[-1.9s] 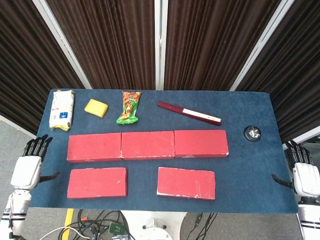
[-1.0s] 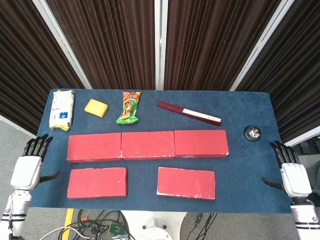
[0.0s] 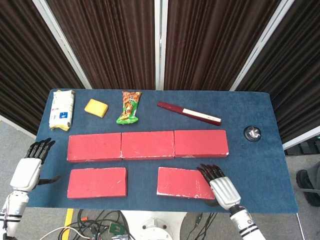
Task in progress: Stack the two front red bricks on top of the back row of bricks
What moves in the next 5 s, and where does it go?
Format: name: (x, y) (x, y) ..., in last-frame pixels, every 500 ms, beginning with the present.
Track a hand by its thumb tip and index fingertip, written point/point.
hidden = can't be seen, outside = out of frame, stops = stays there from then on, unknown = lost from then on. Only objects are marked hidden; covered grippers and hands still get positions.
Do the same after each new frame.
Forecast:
red brick with chipped edges: (186, 183) (186, 183) (186, 183) (186, 183) (186, 182) (187, 179) (187, 164) (180, 143) (174, 140) (172, 140) (170, 142)
left robot hand: (60, 176)/(55, 141) (59, 177)/(54, 142) (57, 176)/(51, 142) stops
right robot hand: (205, 202)/(197, 167) (195, 203)/(186, 170) (193, 200)/(186, 166) (190, 199)/(182, 166) (190, 198)/(181, 166) (190, 195)/(183, 162) (194, 181)/(185, 145) (187, 158)/(173, 126) (181, 153)/(167, 123) (178, 154)/(166, 124) (176, 156)/(164, 125)

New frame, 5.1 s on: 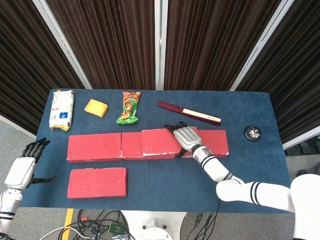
left robot hand: (55, 176)/(50, 141) (54, 175)/(49, 140) (54, 175)/(48, 140) (54, 175)/(48, 141) (54, 176)/(48, 141) (54, 176)/(48, 141) (56, 178)/(51, 142) (62, 186)/(62, 149) (81, 197)/(85, 162) (94, 201)/(101, 166) (99, 200)/(106, 166)
right robot hand: (175, 157)/(164, 125) (174, 156)/(163, 125) (174, 155)/(165, 125) (174, 156)/(165, 125) (175, 156)/(165, 126) (176, 157)/(165, 126) (179, 153)/(168, 121) (195, 146)/(189, 108) (219, 142)/(220, 101) (225, 142)/(227, 101) (227, 141)/(231, 101)

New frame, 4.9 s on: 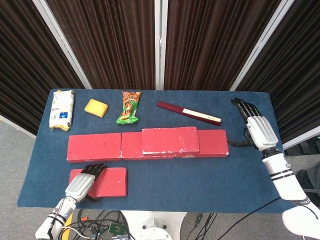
red brick: (98, 182) (98, 182) (98, 182) (95, 174) (91, 152) (102, 143) (107, 143) (111, 143) (113, 143) stops
left robot hand: (99, 200)/(106, 166) (98, 199)/(106, 166) (98, 198)/(106, 165) (95, 191)/(102, 157) (91, 169)/(97, 133) (101, 158)/(109, 126) (106, 158)/(114, 127) (110, 158)/(118, 127) (113, 157)/(120, 126) stops
right robot hand: (227, 141)/(231, 101) (227, 142)/(231, 103) (228, 143)/(231, 104) (230, 143)/(234, 103) (230, 144)/(234, 104) (230, 145)/(235, 105) (233, 145)/(238, 106) (235, 145)/(240, 106) (235, 145)/(242, 106) stops

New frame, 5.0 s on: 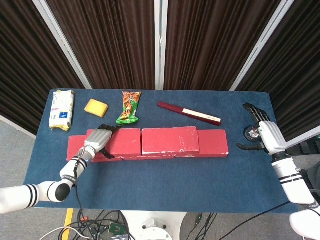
left robot hand: (114, 157)/(121, 127) (114, 158)/(121, 127) (114, 157)/(120, 127) (114, 158)/(121, 128) (115, 159)/(122, 128) (116, 159)/(123, 128) (116, 159)/(123, 127) (117, 159)/(124, 127) (119, 158)/(126, 127) stops
right robot hand: (237, 144)/(243, 105) (237, 144)/(244, 105) (238, 145)/(245, 105) (238, 145)/(245, 105) (238, 145)/(245, 106) (238, 145)/(246, 106) (239, 144)/(246, 106) (240, 144)/(247, 106) (240, 144)/(248, 106) stops

